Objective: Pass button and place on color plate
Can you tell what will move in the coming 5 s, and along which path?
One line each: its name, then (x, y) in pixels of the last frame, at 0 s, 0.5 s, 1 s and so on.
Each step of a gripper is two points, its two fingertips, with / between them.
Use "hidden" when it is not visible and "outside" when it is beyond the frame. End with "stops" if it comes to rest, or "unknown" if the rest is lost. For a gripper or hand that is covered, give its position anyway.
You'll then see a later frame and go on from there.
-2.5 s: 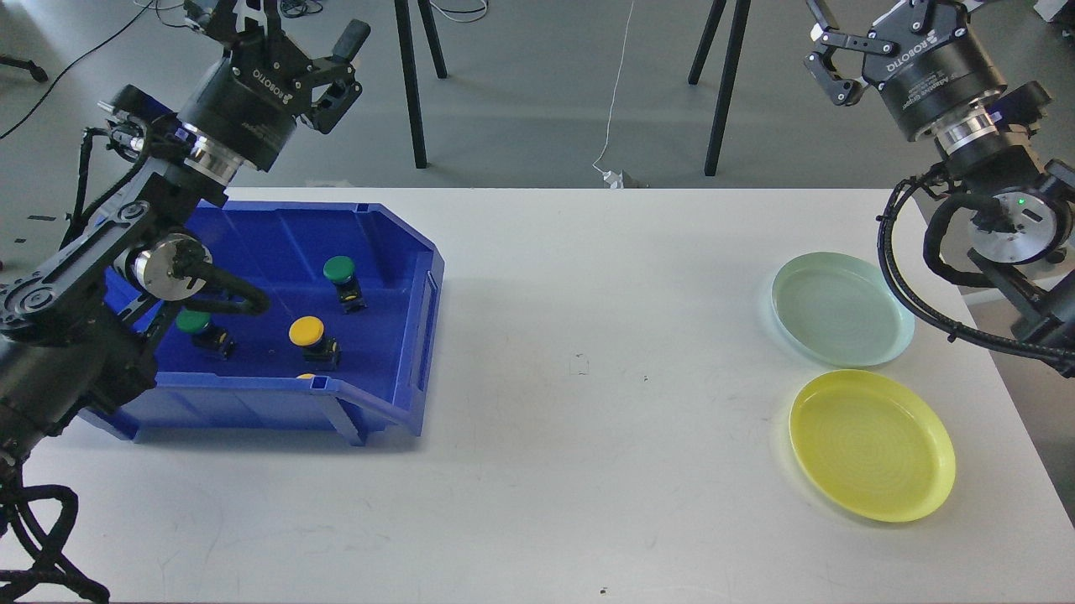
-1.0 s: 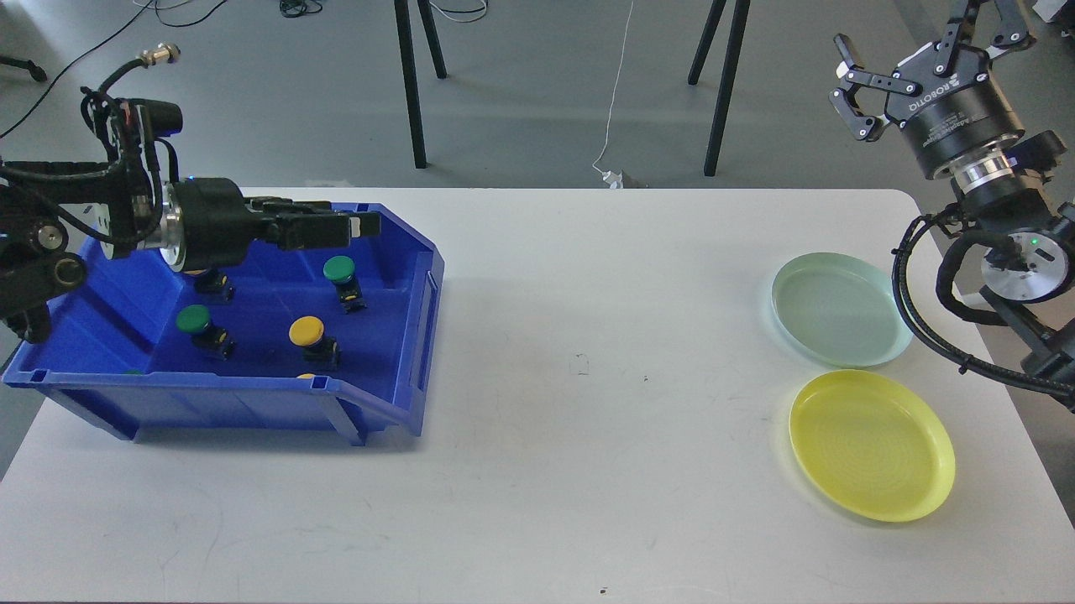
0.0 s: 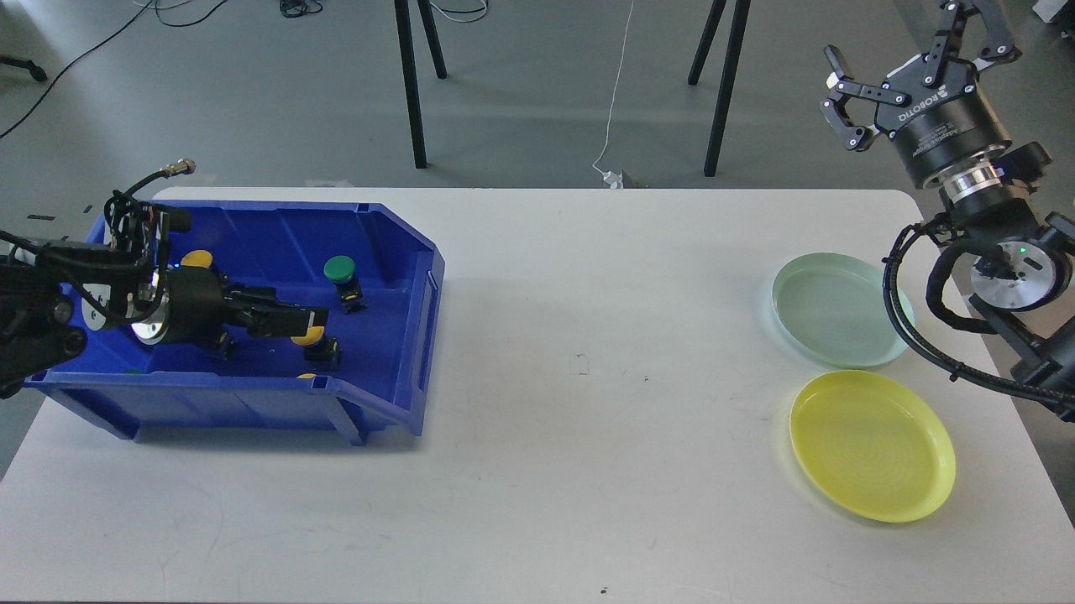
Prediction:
yellow push button: (312, 339) (312, 339) (316, 339) (315, 335) (314, 330) (312, 326) (363, 217) (475, 144) (528, 110) stops
robot's left gripper: (318, 322)/(268, 308) (326, 329)/(277, 315) (325, 334)/(280, 321) (325, 336)/(287, 326) (319, 336)/(301, 329) (311, 316)/(299, 311) (361, 187)/(349, 183) (475, 137)/(464, 137) (499, 82)/(493, 92) (512, 88)/(507, 100) (513, 90)/(508, 102)
robot's right gripper: outside/(836, 44) outside/(836, 52) outside/(836, 57) outside/(836, 63) (923, 5)/(835, 70) (923, 9)/(836, 73) outside/(845, 59) outside/(803, 66) (711, 27)/(647, 108) (608, 75)/(552, 155) (567, 96)/(517, 169)

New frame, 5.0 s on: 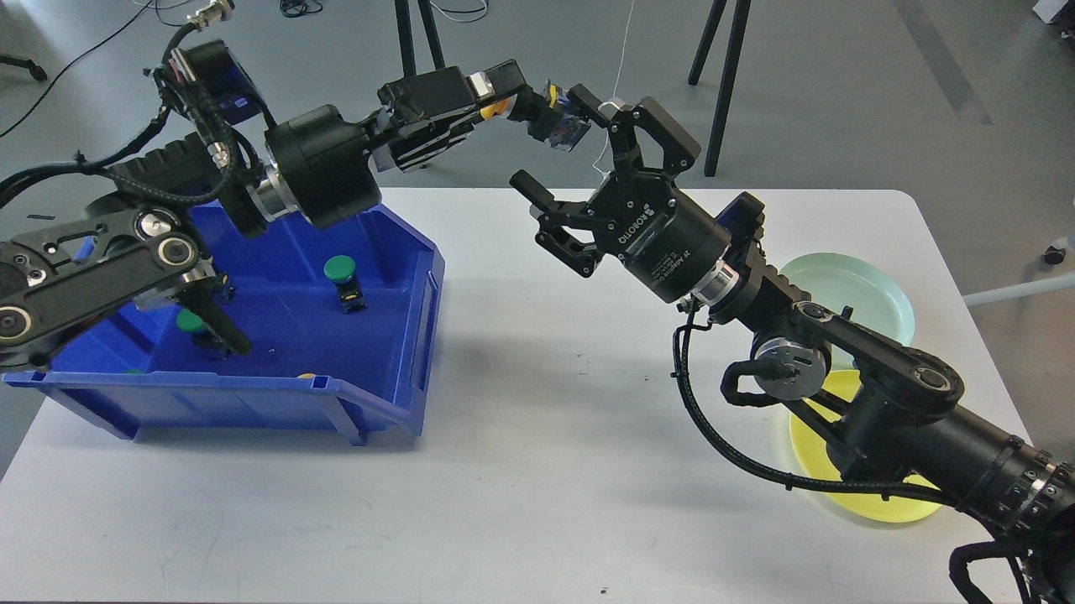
yellow push button: (534, 114) (529, 121) (529, 122) (534, 116) (776, 198) (906, 314) (902, 414) (869, 410) stops
robot's left gripper: (513, 91)/(508, 103) (508, 101)/(504, 113) (508, 104)/(504, 117) (503, 82)/(494, 127) (472, 91)/(470, 142) (478, 105)/(475, 155) (476, 119)/(474, 168) (476, 118)/(474, 168) (469, 170)/(451, 201) (257, 242)/(205, 235) (214, 290)/(155, 278)
robot's right gripper: (567, 96)/(517, 169) (554, 102)/(522, 147) (541, 117)/(537, 123) (544, 115)/(540, 119) (777, 169)/(774, 173) (928, 365)/(927, 371) (910, 401)/(905, 431) (899, 397)/(891, 439) (973, 242)/(918, 303) (999, 126)/(912, 187) (998, 134)/(912, 195)

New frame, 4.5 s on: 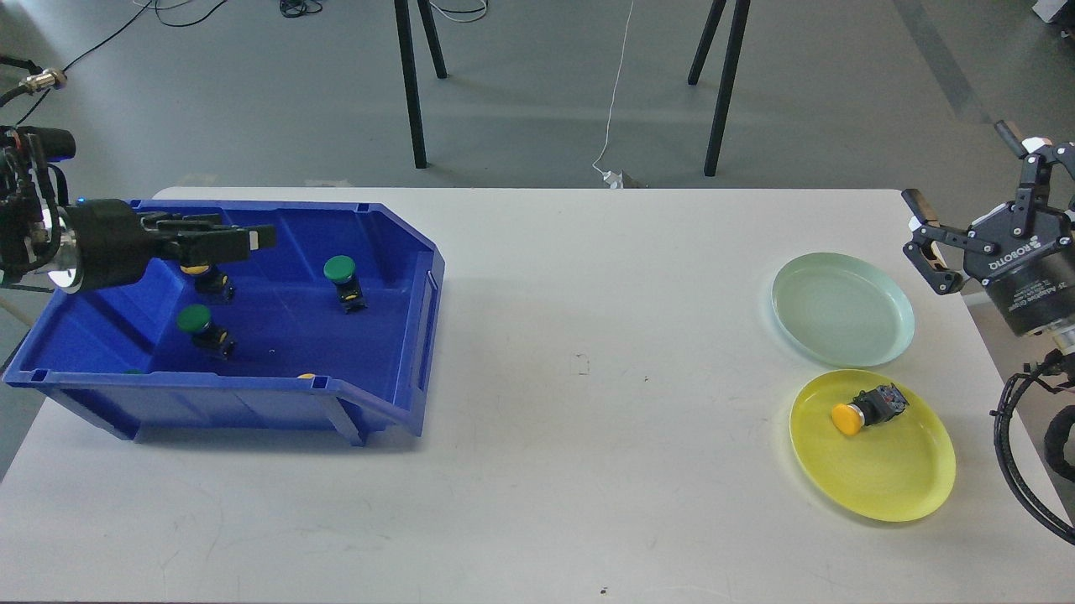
green push button: (203, 331) (203, 331) (203, 331) (203, 331) (203, 331) (205, 326) (334, 271) (475, 212) (570, 180) (578, 186) (583, 189)
robot's left gripper: (253, 244)/(200, 237) (214, 291)/(155, 279) (213, 302)/(156, 291) (213, 320)/(158, 309) (206, 332)/(175, 326) (203, 321)/(185, 317) (240, 196)/(225, 196) (484, 144)/(479, 155) (540, 175)/(535, 186) (555, 183)/(550, 194) (554, 184)/(549, 195)
robot's right gripper: (998, 126)/(911, 188) (998, 134)/(912, 195) (994, 137)/(909, 198) (997, 140)/(912, 200) (999, 142)/(915, 202) (1003, 148)/(920, 207) (1008, 138)/(922, 197) (958, 135)/(881, 196) (724, 160)/(675, 218) (635, 172)/(594, 230) (606, 170)/(571, 219)

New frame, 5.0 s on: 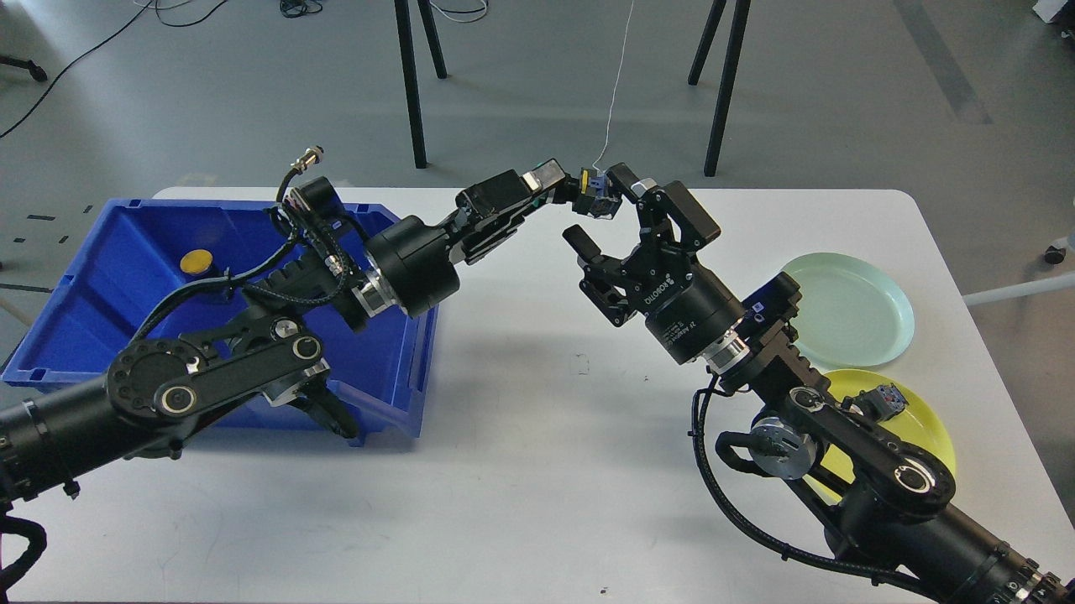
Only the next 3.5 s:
green push button: (583, 190) (581, 187) (580, 185) (666, 203) (819, 272) (859, 296) (829, 299) (806, 300)
robot's left gripper: (555, 184)/(549, 195) (554, 184)/(549, 196) (544, 168)/(532, 208) (524, 149)/(518, 195) (537, 155)/(531, 202) (537, 156)/(531, 203) (537, 156)/(531, 203) (500, 147)/(497, 196)
robot's right gripper: (608, 171)/(571, 221) (587, 184)/(580, 193) (587, 186)/(585, 188) (753, 177)/(751, 179) (889, 280)/(889, 285) (883, 275)/(885, 304) (889, 264)/(891, 301) (906, 181)/(872, 238)

